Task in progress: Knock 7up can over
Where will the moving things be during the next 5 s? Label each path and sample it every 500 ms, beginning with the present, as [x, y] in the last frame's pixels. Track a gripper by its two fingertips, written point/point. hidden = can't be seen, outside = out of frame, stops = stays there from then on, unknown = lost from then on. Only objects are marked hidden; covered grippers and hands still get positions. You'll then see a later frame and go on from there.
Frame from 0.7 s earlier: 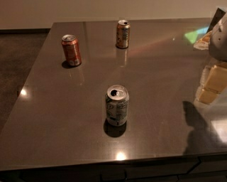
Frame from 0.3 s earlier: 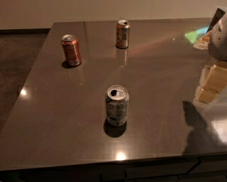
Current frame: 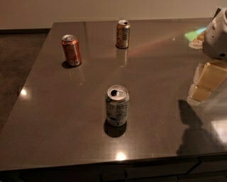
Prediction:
green and silver 7up can: [117, 106] [117, 106] [117, 106] [117, 106] [117, 106] [117, 104] [122, 97] [129, 91] [131, 89] [129, 88] [128, 87]
robot gripper: [192, 103]/[189, 45] [160, 107]/[160, 52] [138, 115]/[138, 60] [123, 125]/[122, 67] [113, 127]/[113, 76] [108, 114]/[109, 84] [111, 102]/[113, 80] [119, 98]/[118, 75] [121, 97]/[119, 74] [120, 97]/[117, 74] [120, 98]/[117, 74]

